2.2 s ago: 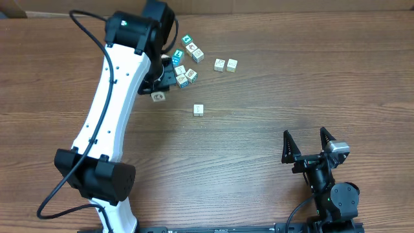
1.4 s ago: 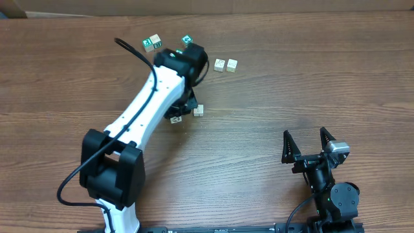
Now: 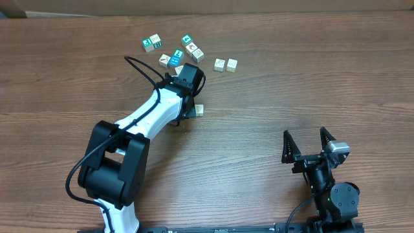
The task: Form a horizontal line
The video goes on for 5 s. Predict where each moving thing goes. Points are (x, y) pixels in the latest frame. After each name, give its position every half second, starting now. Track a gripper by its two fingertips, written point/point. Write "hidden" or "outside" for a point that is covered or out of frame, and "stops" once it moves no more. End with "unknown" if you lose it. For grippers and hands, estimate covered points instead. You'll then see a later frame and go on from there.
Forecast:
robot's left gripper: (172, 112)/(178, 111) (170, 112)/(180, 111) (172, 111)/(179, 110) (170, 110)/(182, 108) (166, 106)/(182, 103) (157, 102)/(172, 98) (159, 104)/(166, 102) (160, 111)/(160, 111) (165, 112)/(166, 112) (168, 111)/(168, 111) (169, 110)/(169, 110)

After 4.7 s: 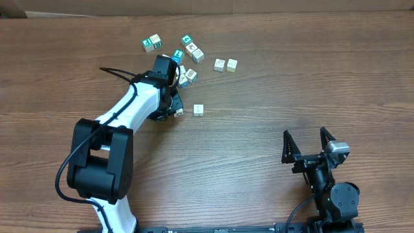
white picture block: (179, 111) (179, 111) (179, 111) (182, 111) (184, 110) (184, 110) (185, 109) (187, 109) stops
robot's left gripper: (169, 110)/(169, 110) (169, 110)/(169, 110) (169, 111)/(170, 111) (173, 109)/(173, 109) (174, 106)/(174, 106) (174, 103)/(174, 103) (176, 102)/(177, 102) (179, 102)/(180, 102) (181, 104)/(181, 104) (180, 102)/(180, 102) (184, 88)/(184, 88)

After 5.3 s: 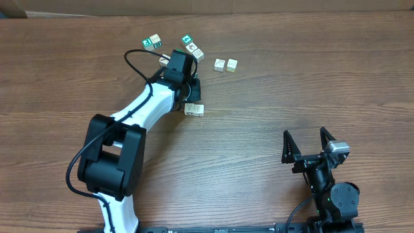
robot's left gripper: (191, 91)/(191, 91) (191, 95)/(191, 95) (190, 98)/(190, 98) (190, 99)/(190, 99) (190, 99)/(190, 99) (190, 100)/(191, 100) (191, 98)/(191, 98) (191, 73)/(191, 73) (166, 89)/(195, 88) (180, 97)/(209, 100) (182, 104)/(206, 105)

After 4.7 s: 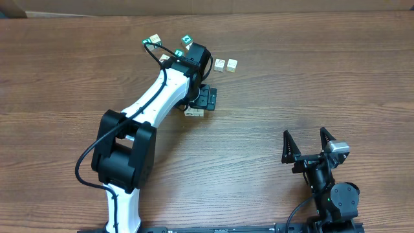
robot's left gripper: (180, 103)/(209, 105) (183, 103)/(207, 105) (182, 106)/(205, 107) (185, 106)/(202, 107) (185, 107)/(201, 106) (179, 109)/(206, 107) (168, 64)/(199, 59) (127, 51)/(158, 40) (78, 63)/(108, 46) stops

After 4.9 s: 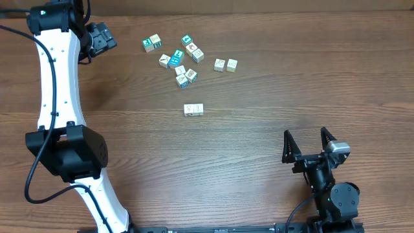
robot's right gripper: (288, 132)/(321, 128) (289, 131)/(320, 129) (292, 132)/(324, 127) (304, 116)/(340, 106) (297, 64)/(334, 57) (258, 51)/(284, 52) (243, 44)/(262, 46) (252, 36)/(272, 47) (241, 32)/(267, 41) (226, 43)/(252, 50) (227, 52)/(249, 58)

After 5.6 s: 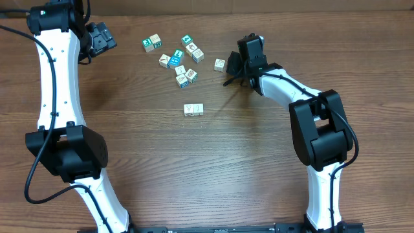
cream block with yellow side: hidden hidden hidden (243, 84) hidden (246, 88) hidden hidden (237, 89) stops
robot's right gripper: (231, 61)/(246, 65) (236, 66)/(246, 68) (238, 72)/(249, 74) (242, 79)/(252, 81) (242, 85)/(252, 87) (245, 88)/(252, 89) (232, 79)/(239, 79) (234, 82)/(240, 83) (236, 87)/(243, 88) (237, 88)/(244, 89) (237, 90)/(244, 91)

